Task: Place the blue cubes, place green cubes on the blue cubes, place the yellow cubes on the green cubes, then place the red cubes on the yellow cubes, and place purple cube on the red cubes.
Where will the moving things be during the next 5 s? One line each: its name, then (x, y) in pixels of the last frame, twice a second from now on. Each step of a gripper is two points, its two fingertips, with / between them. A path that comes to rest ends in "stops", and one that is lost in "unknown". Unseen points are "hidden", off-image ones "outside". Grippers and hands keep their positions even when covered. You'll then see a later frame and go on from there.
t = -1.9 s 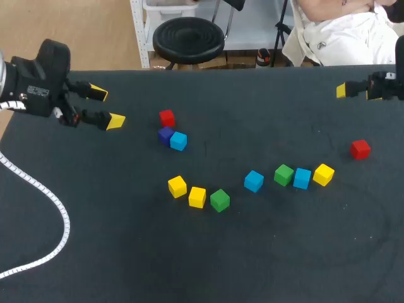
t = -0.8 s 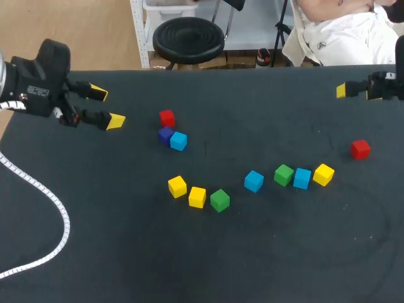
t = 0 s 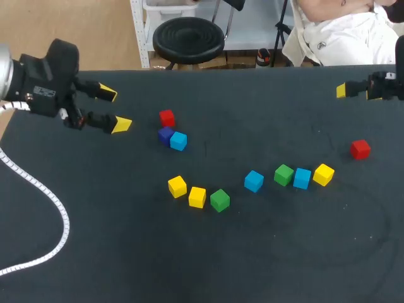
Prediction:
robot's left gripper: (114, 97)/(127, 124) (114, 97)/(127, 124) (143, 109)/(142, 146) (162, 117)/(157, 152) (166, 112)/(158, 149) (206, 111)/(193, 145) (212, 104)/(198, 133) (210, 113)/(196, 143) (182, 116)/(175, 144) (182, 127)/(176, 153) (184, 130)/(175, 157)

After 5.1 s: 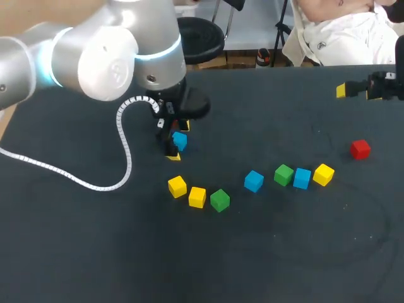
robot's left gripper: (185, 131)/(176, 158) (184, 131)/(175, 155) (181, 140)/(178, 150) (179, 131)/(170, 157) (184, 120)/(178, 145) (186, 113)/(184, 140) (172, 107)/(174, 135) (168, 108)/(170, 134) stops
robot's right gripper: (340, 94)/(368, 97) (340, 94)/(368, 97) (340, 94)/(368, 97) (340, 94)/(368, 97) (340, 94)/(368, 97) (340, 94)/(368, 97) (340, 94)/(368, 97) (340, 94)/(368, 97) (293, 105)/(319, 96) (275, 118)/(294, 103) (276, 112)/(291, 101)

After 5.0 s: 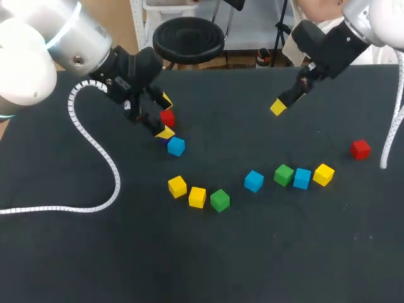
robot's right gripper: (276, 112)/(291, 101) (275, 121)/(288, 109) (281, 144)/(294, 135) (302, 153)/(313, 144) (296, 149)/(309, 139) (289, 148)/(299, 135) (302, 153)/(309, 136) (294, 171)/(296, 150) (261, 198)/(260, 168) (257, 199)/(265, 169) (259, 196)/(267, 168)

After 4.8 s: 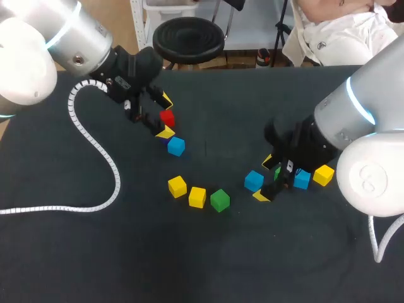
blue cube: (254, 181) (254, 181) (254, 181) (252, 177) (249, 174) (247, 170) (242, 166) (237, 162) (228, 158) (226, 154) (227, 150)
robot's right gripper: (258, 197)/(267, 168) (256, 195)/(262, 169) (251, 191)/(257, 168) (252, 186)/(256, 172) (253, 187)/(254, 178) (246, 175)/(246, 166) (247, 174)/(246, 165) (238, 162)/(236, 152) (222, 160)/(222, 151) (228, 163)/(229, 154) (228, 154)/(228, 145)

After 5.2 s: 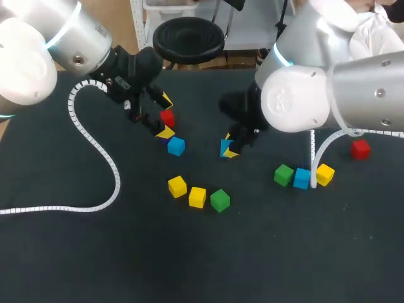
robot's right gripper: (228, 155)/(228, 146) (227, 157)/(227, 148) (227, 155)/(226, 146) (226, 156)/(226, 148) (226, 157)/(226, 149) (228, 154)/(227, 145) (226, 156)/(226, 147) (226, 154)/(226, 145) (226, 156)/(227, 147) (226, 156)/(226, 146) (227, 160)/(228, 136)

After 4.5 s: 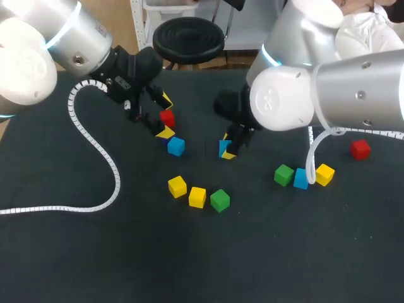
blue cube: (302, 179) (302, 179) (302, 179) (302, 179) (302, 179) (302, 179) (302, 179) (302, 179) (302, 179) (293, 169) (279, 153)
robot's right gripper: (226, 156)/(226, 146) (227, 160)/(228, 136) (257, 161)/(259, 136) (283, 193)/(286, 166) (303, 189)/(306, 159) (300, 187)/(303, 158) (310, 191)/(307, 162) (308, 191)/(304, 164) (305, 189)/(301, 162) (305, 177)/(304, 168) (290, 159)/(288, 150)

